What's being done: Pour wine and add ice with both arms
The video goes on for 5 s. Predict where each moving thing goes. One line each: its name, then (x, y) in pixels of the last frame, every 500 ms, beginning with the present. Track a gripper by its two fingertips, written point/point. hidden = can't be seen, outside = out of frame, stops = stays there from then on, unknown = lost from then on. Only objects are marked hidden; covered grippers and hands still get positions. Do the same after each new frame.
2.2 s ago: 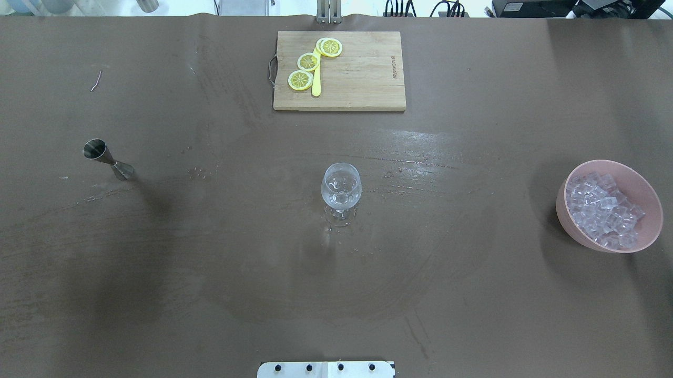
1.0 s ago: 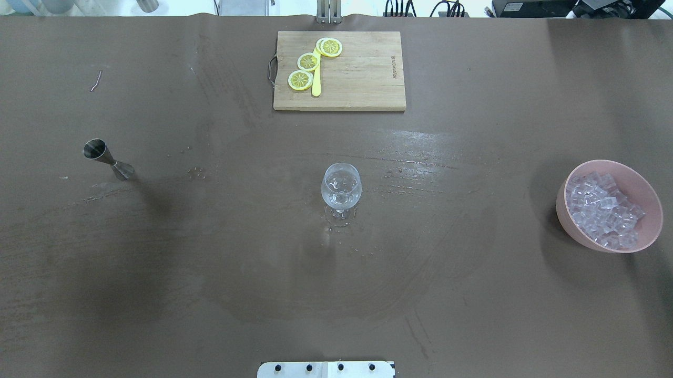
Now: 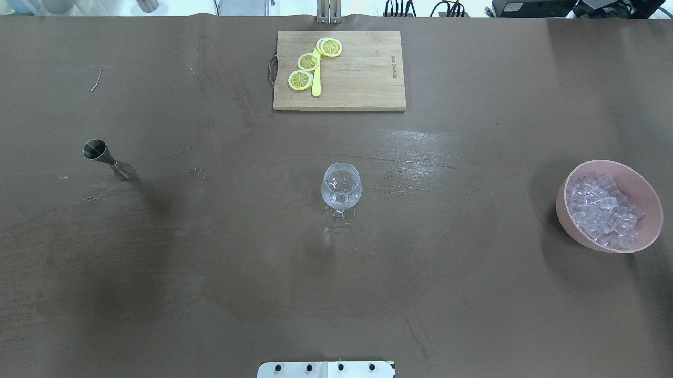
robot's left gripper: outside outside outside outside outside (1, 116)/(38, 132) (29, 141)/(66, 158) (48, 155)/(86, 172) (60, 165)/(97, 180) (75, 162)/(111, 173) (92, 159)/(127, 167)

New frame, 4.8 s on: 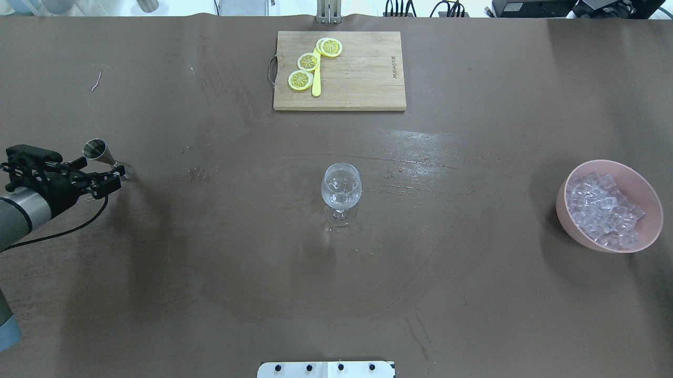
robot's left gripper: (88, 160)/(124, 168) (93, 158)/(128, 164) (91, 155)/(125, 161) (93, 158)/(128, 164) (101, 164)/(134, 170) (105, 163)/(135, 168) (103, 159)/(132, 164) (102, 154)/(132, 158) (104, 153)/(131, 157) (107, 153)/(129, 157) (112, 154)/(126, 157)

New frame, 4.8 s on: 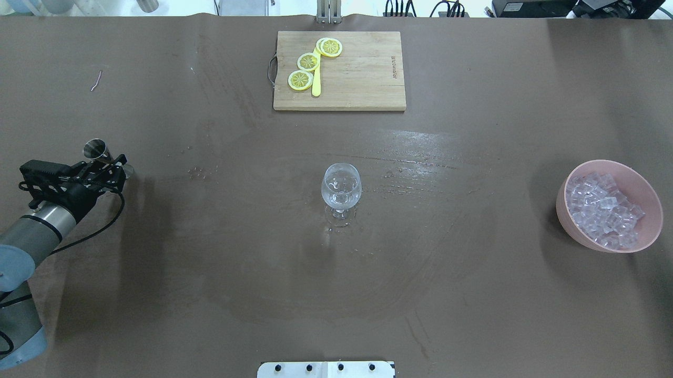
steel jigger: (109, 160) (109, 158) (108, 157) (119, 155) (141, 151) (161, 148) (176, 151) (203, 152) (229, 156) (246, 155) (263, 146)
robot's left gripper: (111, 154)/(126, 157) (115, 154)/(124, 155) (116, 153)/(124, 154) (127, 146)/(134, 148) (148, 141)/(156, 144) (172, 145)/(180, 149) (187, 150)/(193, 155) (217, 151)/(222, 157) (241, 159)/(244, 168) (254, 160)/(257, 169) (268, 147)/(271, 156)

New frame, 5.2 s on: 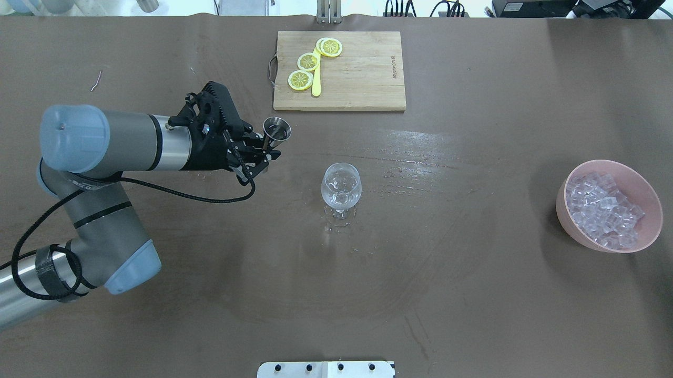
steel jigger: (271, 141) (288, 161) (298, 169) (306, 176) (310, 180) (314, 181) (315, 181) (316, 179) (316, 178) stops
robot's left gripper: (276, 146)/(280, 155) (291, 167)/(295, 177) (298, 179)/(302, 188) (305, 186)/(309, 195) (309, 186)/(313, 196) (311, 185)/(315, 195) (310, 185)/(313, 195) (310, 184)/(314, 194) (308, 183)/(312, 193) stops

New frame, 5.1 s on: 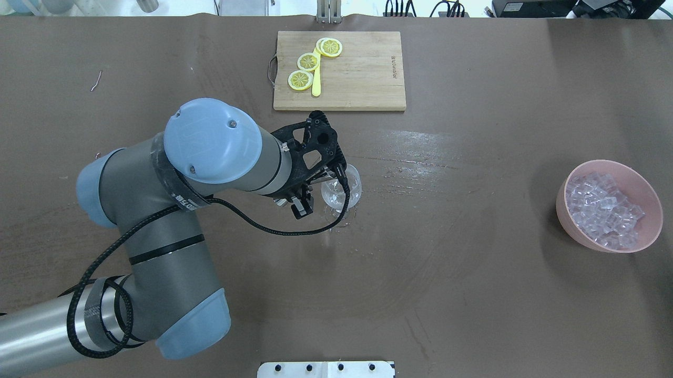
steel jigger: (316, 173) (316, 168) (317, 163) (317, 160) (316, 159) (316, 158) (325, 166) (326, 165) hidden hidden hidden
robot's left gripper: (304, 179)/(308, 189) (303, 173)/(307, 183) (300, 167)/(304, 177) (295, 161)/(299, 172) (288, 157)/(292, 167) (289, 161)/(292, 172) (293, 164)/(296, 175) (290, 161)/(293, 172) (291, 161)/(294, 173) (299, 169)/(302, 181) (304, 168)/(307, 180)

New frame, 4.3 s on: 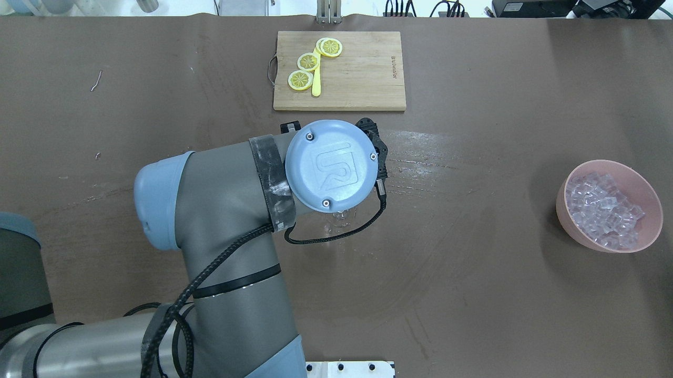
steel jigger: hidden hidden hidden hidden hidden (318, 146) (291, 135) (265, 124) (232, 123) (206, 132) (182, 132)
robot's left gripper: (297, 166)/(299, 177) (302, 169)/(304, 181) (307, 167)/(309, 178) (307, 167)/(309, 178) (307, 162)/(309, 174) (292, 142)/(294, 153) (277, 125)/(280, 136) (251, 121)/(254, 131) (227, 130)/(232, 139) (203, 140)/(209, 148) (186, 133)/(192, 139)

